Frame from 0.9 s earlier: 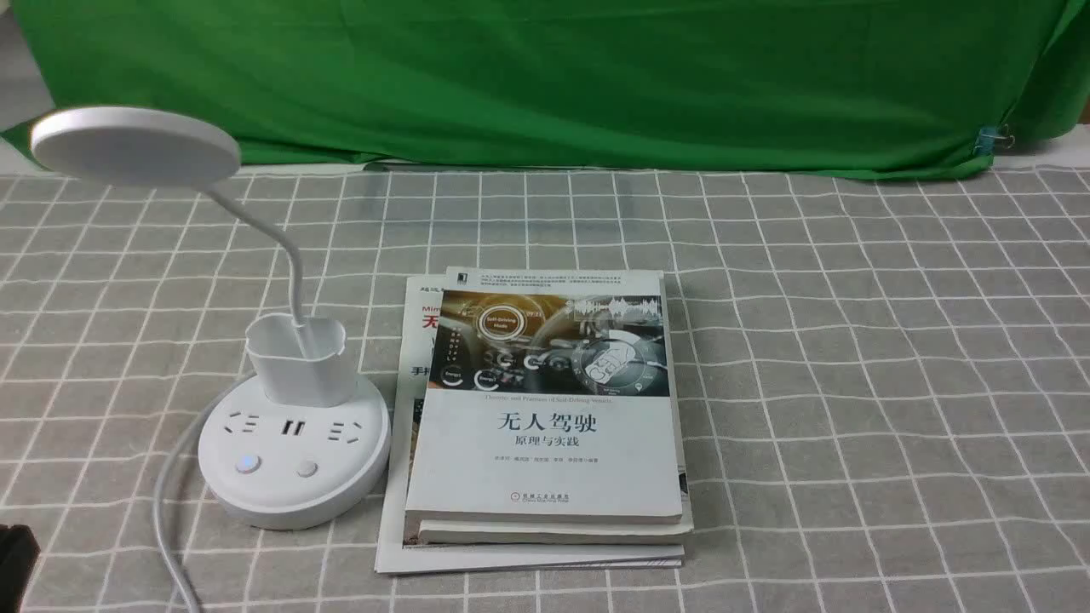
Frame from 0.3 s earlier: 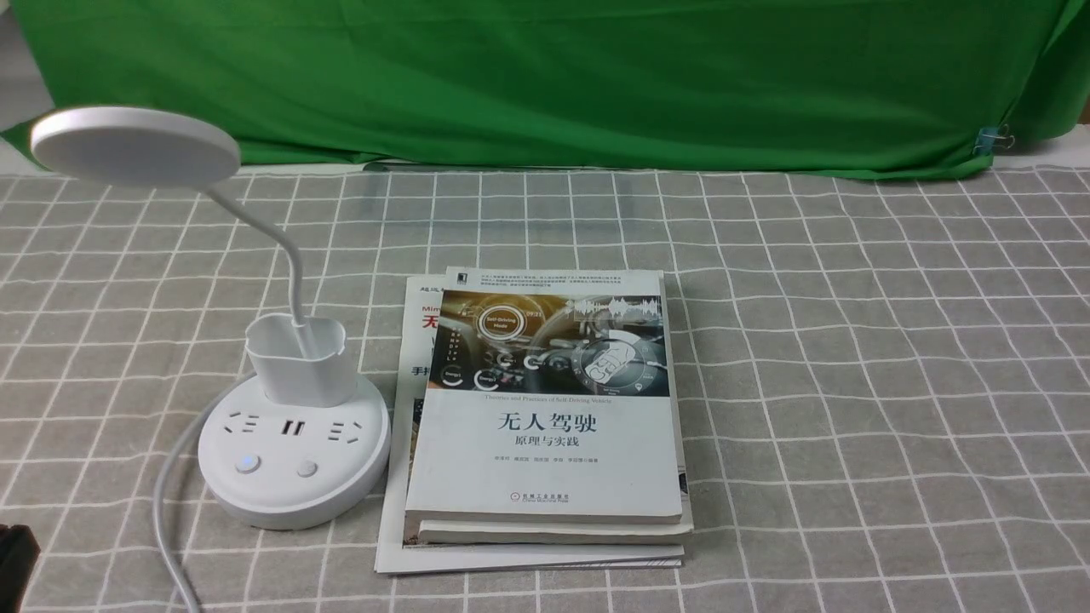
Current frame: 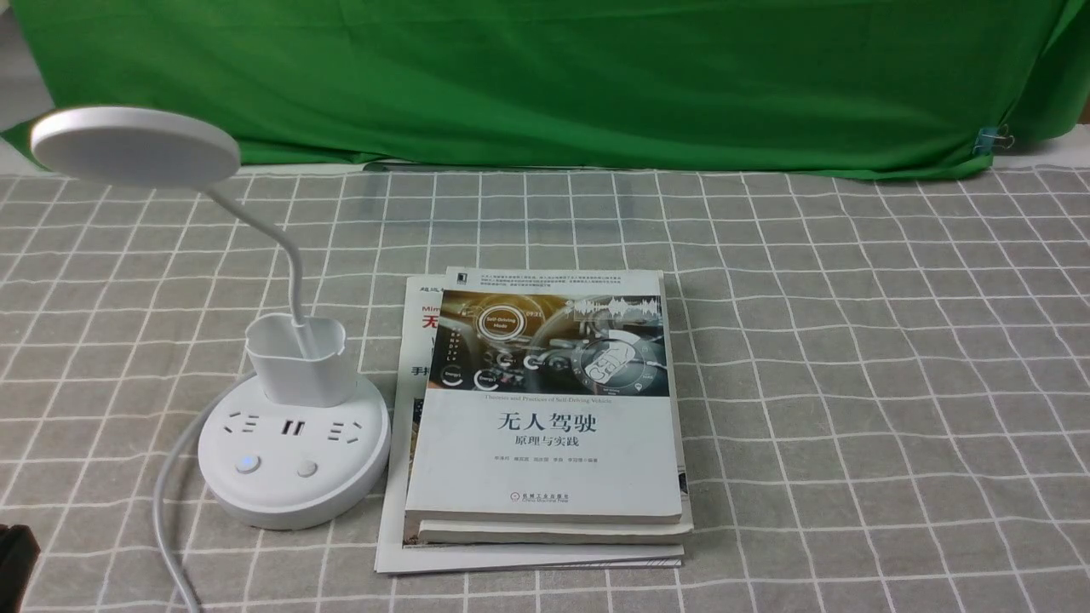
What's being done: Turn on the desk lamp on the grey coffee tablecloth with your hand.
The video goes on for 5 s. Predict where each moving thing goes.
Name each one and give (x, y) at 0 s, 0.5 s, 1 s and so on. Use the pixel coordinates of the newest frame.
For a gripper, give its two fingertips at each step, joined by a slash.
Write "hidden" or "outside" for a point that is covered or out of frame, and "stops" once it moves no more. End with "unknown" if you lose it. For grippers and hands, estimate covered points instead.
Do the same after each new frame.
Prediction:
robot's left gripper: outside outside outside outside (113, 425)/(116, 425) (292, 440)/(294, 441) (307, 432)/(309, 433) (292, 444)/(294, 445) (294, 435)/(296, 435) (292, 424)/(295, 425) (209, 431)/(212, 432)

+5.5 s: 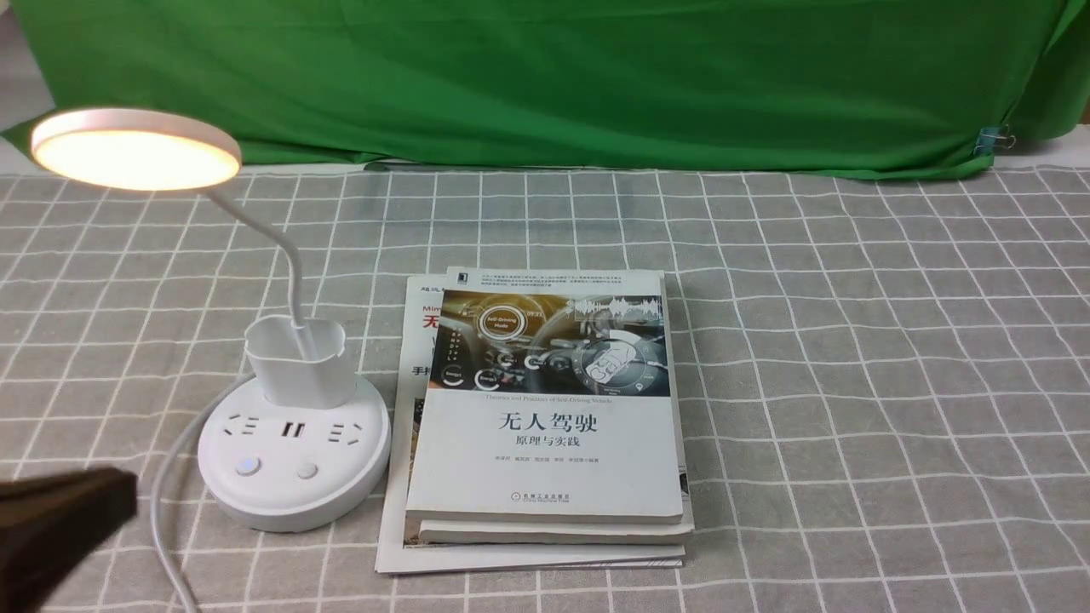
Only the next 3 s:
robot's left gripper: (104, 474)/(108, 476) outside/(3, 420) outside (5, 557)/(9, 558) outside/(1, 547) stops

